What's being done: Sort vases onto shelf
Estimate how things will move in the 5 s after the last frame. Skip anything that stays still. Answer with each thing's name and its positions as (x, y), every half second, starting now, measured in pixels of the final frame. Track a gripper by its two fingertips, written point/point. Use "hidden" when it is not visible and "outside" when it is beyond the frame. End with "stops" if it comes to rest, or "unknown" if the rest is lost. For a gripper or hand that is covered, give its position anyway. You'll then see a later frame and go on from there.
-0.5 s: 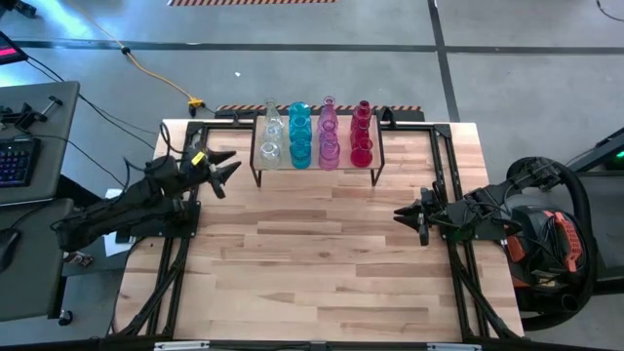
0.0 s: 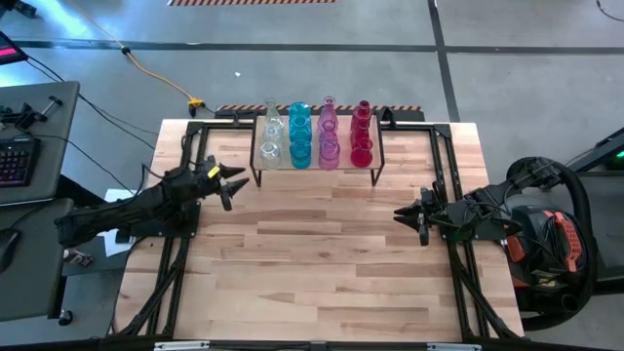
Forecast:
robot's right gripper: (394, 218)/(394, 214) (394, 218)/(394, 214) (394, 218)/(394, 214) (392, 210)/(393, 206) (392, 199)/(394, 196) (395, 195)/(397, 192) (396, 187)/(398, 184) stops

